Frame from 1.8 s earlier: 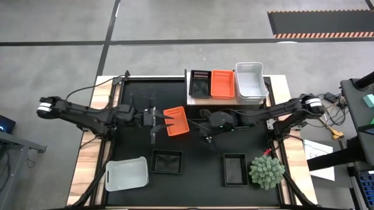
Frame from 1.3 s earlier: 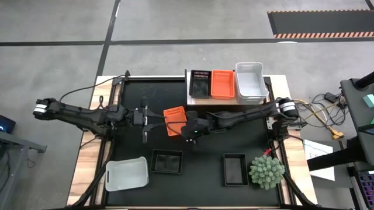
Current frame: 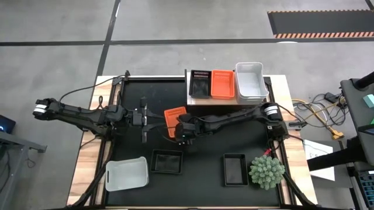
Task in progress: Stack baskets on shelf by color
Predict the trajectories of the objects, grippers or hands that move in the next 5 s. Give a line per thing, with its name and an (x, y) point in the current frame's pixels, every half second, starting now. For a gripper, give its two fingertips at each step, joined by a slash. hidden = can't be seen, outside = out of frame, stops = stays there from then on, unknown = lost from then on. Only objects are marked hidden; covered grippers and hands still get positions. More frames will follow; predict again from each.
orange plastic basket: (176, 121) (184, 117) (196, 100) (215, 77) (221, 78) (223, 80) (223, 80) stops
right gripper: (178, 125)/(179, 128) (191, 122)/(191, 125) (206, 109)/(206, 111) (221, 90)/(221, 92) (226, 87)/(227, 90) (227, 88)/(228, 91) (228, 89)/(228, 92) (227, 90)/(230, 92) (224, 90)/(229, 93) (220, 94)/(225, 97) (215, 100)/(218, 104)

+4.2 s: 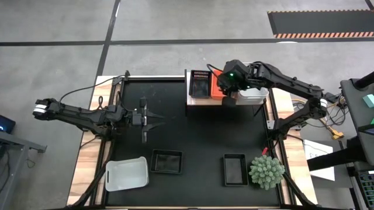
black plastic basket: (167, 162) (167, 162) (167, 162) (167, 162) (167, 162) (167, 162) (167, 162) (166, 162) (167, 158) (174, 144) (176, 121)
left gripper: (165, 117)/(165, 123) (166, 117)/(166, 123) (167, 117)/(167, 123) (167, 117)/(167, 122) (171, 117)/(171, 123) (175, 118)/(175, 123) (177, 118)/(177, 123) (176, 117)/(176, 123) (175, 116)/(176, 122) (169, 113)/(169, 119) (161, 110)/(161, 116)
right gripper: (223, 90)/(228, 93) (218, 96)/(222, 100) (212, 102)/(215, 107) (207, 108)/(209, 114) (197, 125)/(199, 131) (187, 142)/(189, 148) (177, 154)/(180, 161) (172, 159)/(175, 163) (173, 159)/(174, 161) (177, 149)/(178, 151) (180, 128)/(181, 131)

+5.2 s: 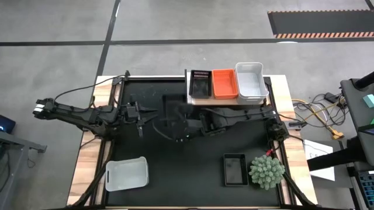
black plastic basket: (175, 111) (183, 100) (191, 90) (199, 79) (200, 81) stops
left gripper: (158, 109)/(158, 115) (158, 109)/(159, 115) (159, 110)/(159, 115) (159, 110)/(160, 116) (159, 110)/(160, 116) (159, 110)/(160, 115) (159, 109)/(160, 115) (159, 109)/(160, 115) (159, 109)/(160, 115) (160, 109)/(161, 115) (166, 111)/(166, 117)
right gripper: (180, 118)/(181, 121) (187, 109)/(188, 111) (194, 99)/(195, 101) (200, 89)/(202, 90) (200, 90)/(203, 92) (196, 90)/(201, 93) (190, 90)/(195, 93) (191, 90)/(196, 93) (184, 103)/(187, 107) (175, 124)/(176, 131) (177, 145)/(179, 150)

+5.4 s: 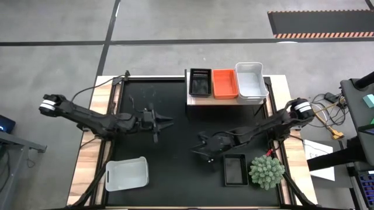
left gripper: (174, 118)/(174, 124) (182, 127)/(182, 132) (176, 128)/(176, 134) (162, 116)/(163, 122) (158, 119)/(158, 125) (156, 121)/(156, 127) (160, 120)/(161, 125) (168, 133)/(165, 139) (158, 152)/(154, 157) (143, 162)/(138, 167) (134, 163)/(130, 168)
right gripper: (191, 146)/(193, 152) (196, 146)/(198, 152) (191, 147)/(193, 153) (169, 152)/(172, 158) (157, 155)/(160, 161) (150, 156)/(154, 161) (168, 147)/(171, 153) (191, 141)/(194, 146) (205, 140)/(208, 146) (212, 140)/(214, 145) (212, 140)/(214, 145)

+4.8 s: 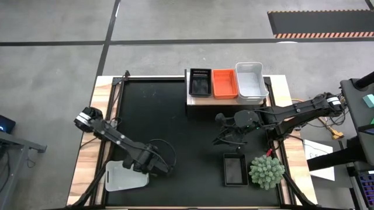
white plastic basket: (127, 174) (128, 174) (147, 158) (163, 146) (172, 139) (172, 140) (172, 140) (171, 140) (171, 140) (172, 141) (183, 130)
left gripper: (134, 163)/(129, 169) (133, 163)/(131, 165) (151, 153)/(149, 155) (166, 147)/(165, 149) (175, 142)/(172, 146) (173, 136)/(170, 141) (169, 127)/(169, 132) (166, 119)/(168, 124) stops
right gripper: (212, 140)/(214, 145) (212, 140)/(214, 145) (212, 140)/(214, 145) (212, 140)/(214, 145) (212, 140)/(214, 146) (204, 141)/(207, 147) (192, 143)/(195, 148) (180, 144)/(183, 150) (178, 145)/(181, 151) (180, 147)/(181, 149) (195, 136)/(196, 138)

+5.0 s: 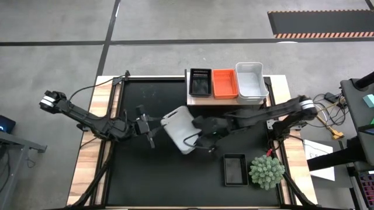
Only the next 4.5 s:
white plastic basket: (183, 130) (208, 104) (233, 78) (251, 71) (260, 71) (255, 73) (247, 75) (247, 67) (256, 72) (251, 73)
right gripper: (195, 136)/(196, 138) (215, 117)/(216, 119) (235, 98)/(236, 100) (252, 90)/(252, 93) (263, 89)/(263, 92) (256, 89)/(257, 91) (246, 89)/(246, 91) (246, 83)/(247, 86) (257, 86)/(257, 88) (252, 88)/(253, 90)

